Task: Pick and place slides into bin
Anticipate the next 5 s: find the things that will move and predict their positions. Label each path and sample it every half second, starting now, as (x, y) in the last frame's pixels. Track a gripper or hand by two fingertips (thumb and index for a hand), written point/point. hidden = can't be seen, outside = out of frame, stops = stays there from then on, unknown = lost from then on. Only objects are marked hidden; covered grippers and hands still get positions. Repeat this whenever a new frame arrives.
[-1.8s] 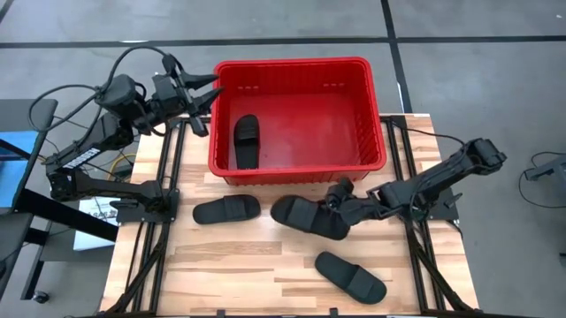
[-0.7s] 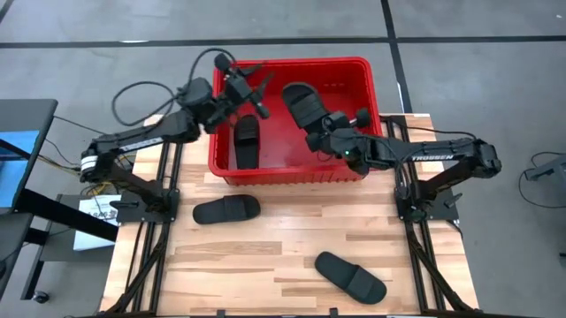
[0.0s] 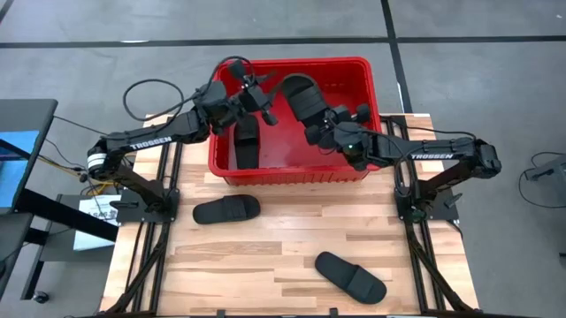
black slide sandal: (309, 103) (309, 101) (307, 99) (302, 99) (296, 110) (296, 111) (295, 112) (294, 113) (292, 115) stops
robot's left gripper: (277, 72)/(282, 80) (276, 83)/(280, 91) (266, 71)/(270, 80) (264, 75)/(267, 84) (264, 86)/(266, 95) (265, 94)/(266, 103) (264, 84)/(266, 93) (265, 94)/(266, 103) (266, 100)/(267, 103) stops
robot's right gripper: (325, 104)/(325, 103) (325, 103)/(325, 103) (326, 94)/(326, 94) (322, 98)/(322, 98) (317, 107)/(317, 107) (315, 109)/(315, 109) (315, 109)/(315, 109) (312, 110)/(312, 110) (311, 109)/(311, 109) (308, 112)/(311, 109) (304, 123)/(312, 113)

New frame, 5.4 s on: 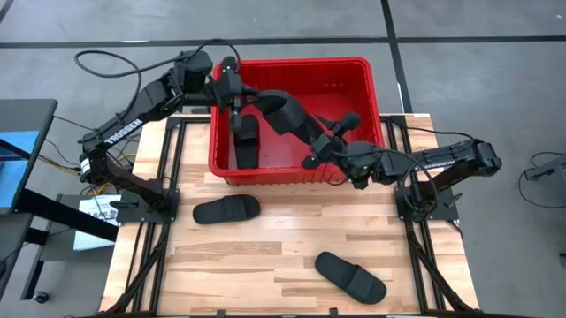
black slide sandal: (287, 115) (267, 104) (249, 111) (243, 127) (239, 139) (240, 139) (241, 138) (242, 138) stops
hand on the left: outside outside outside outside outside outside outside (187, 309)/(171, 304) (193, 301)/(176, 294) (195, 296)/(177, 289) (194, 294)/(178, 293)
robot's left gripper: (262, 95)/(262, 98) (244, 82)/(244, 84) (231, 95)/(231, 97) (229, 113)/(229, 115) (236, 120)/(236, 121) (235, 112)/(234, 114) (234, 111)/(234, 113) (234, 108)/(234, 111) (235, 107)/(235, 111) (238, 105)/(238, 108) (237, 102)/(237, 108)
robot's right gripper: (307, 124)/(315, 115) (332, 114)/(341, 107) (345, 108)/(354, 103) (341, 109)/(349, 104) (341, 110)/(348, 105) stops

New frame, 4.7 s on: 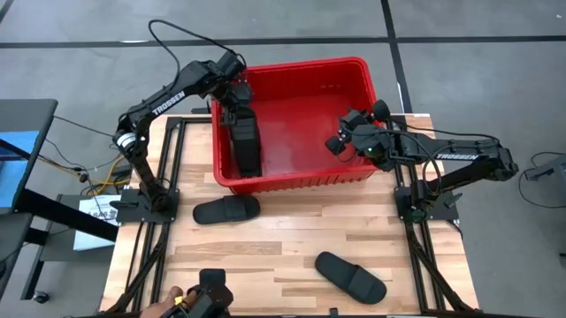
hand on the left: (195, 295)/(177, 288) (193, 293)/(179, 296) (189, 292)/(191, 286) (183, 303)/(187, 294) outside outside outside outside outside outside outside
robot's left gripper: (237, 105)/(237, 108) (236, 102)/(236, 109) (234, 99)/(235, 107) (237, 96)/(238, 104) (215, 68)/(220, 76) (193, 106)/(196, 114) (194, 153)/(194, 161) (192, 181)/(190, 188) (189, 190)/(188, 196) (189, 193)/(187, 199) (188, 194)/(186, 201)
robot's right gripper: (338, 113)/(345, 107) (338, 113)/(345, 107) (338, 113)/(345, 107) (338, 113)/(345, 107) (332, 118)/(339, 112) (328, 130)/(334, 123) (324, 137)/(330, 130) (323, 142)/(328, 135) (328, 137)/(334, 130) (333, 131)/(339, 124) (333, 131)/(339, 124)

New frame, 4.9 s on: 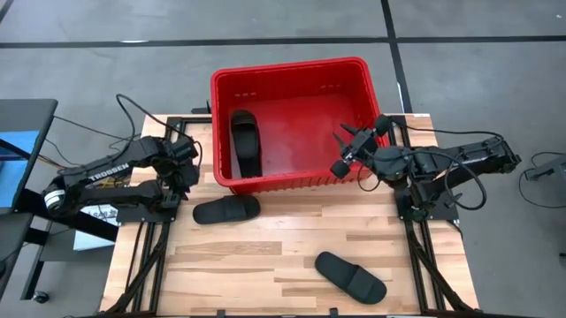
robot's left gripper: (188, 194)/(186, 201) (189, 196)/(189, 202) (186, 193)/(189, 197) (189, 179)/(195, 180) (202, 195)/(207, 198) (193, 204)/(199, 208) (204, 208)/(209, 212) (221, 206)/(226, 210) (225, 212)/(231, 215) (221, 213)/(226, 217) (225, 219)/(230, 224)
robot's right gripper: (333, 132)/(339, 125) (333, 130)/(340, 123) (333, 130)/(340, 123) (343, 119)/(350, 113) (346, 117)/(353, 110) (345, 121)/(352, 113) (344, 128)/(350, 120) (345, 132)/(352, 124) (352, 137)/(359, 130) stops

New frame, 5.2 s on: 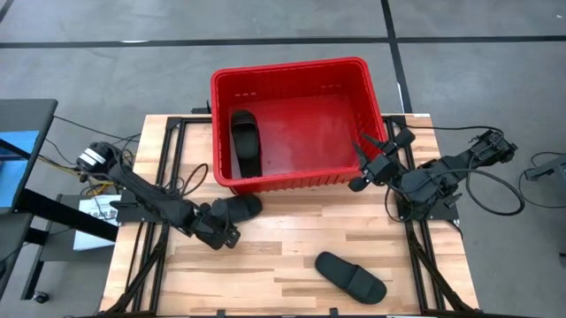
black slide sandal: (230, 210) (231, 212) (232, 212) (232, 212) (234, 214) (236, 223) (240, 215) (244, 184) (249, 158) (260, 144) (270, 130)
robot's left gripper: (231, 223)/(236, 227) (234, 222)/(239, 227) (232, 216)/(237, 221) (235, 217)/(240, 223) (239, 221)/(239, 222) (235, 240)/(236, 240) (241, 222)/(241, 222) (252, 189)/(252, 189) (252, 164)/(252, 164) (276, 143)/(276, 143) (282, 138)/(282, 138)
robot's right gripper: (353, 141)/(360, 134) (352, 141)/(359, 134) (352, 141)/(359, 134) (352, 141)/(359, 134) (352, 142)/(359, 134) (352, 142)/(359, 134) (349, 144)/(356, 136) (350, 140)/(357, 133) (353, 129)/(361, 123) (339, 128)/(344, 120) (305, 122)/(309, 114)

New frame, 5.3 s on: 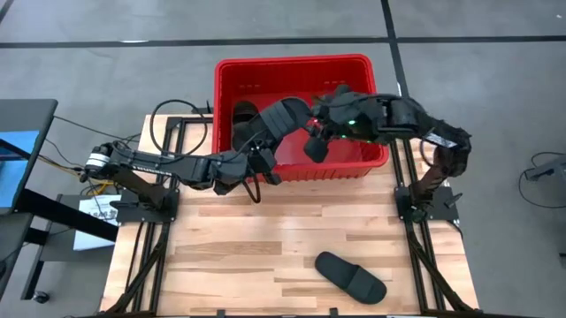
black slide sandal: (277, 122) (275, 121) (275, 121) (273, 124) (273, 125) (279, 123) (307, 113) (312, 112) (312, 115) (310, 123) (307, 129)
hand on the right: outside outside outside outside outside outside outside outside (316, 313)/(353, 299) (320, 304)/(343, 281) (314, 297)/(332, 272)
robot's left gripper: (281, 137)/(281, 137) (281, 135)/(281, 135) (281, 134)/(281, 134) (282, 135)/(282, 135) (282, 131)/(284, 134) (274, 126)/(279, 135) (250, 104)/(258, 112) (214, 94)/(224, 104) (211, 97)/(221, 107) stops
robot's right gripper: (301, 125)/(307, 115) (304, 113)/(312, 102) (301, 109)/(308, 99) (298, 108)/(299, 107) (298, 109)/(299, 108) (304, 107)/(305, 106) (326, 89)/(327, 88) (323, 85)/(323, 84) (315, 90)/(315, 90) (311, 96)/(311, 95) (305, 100)/(305, 100)

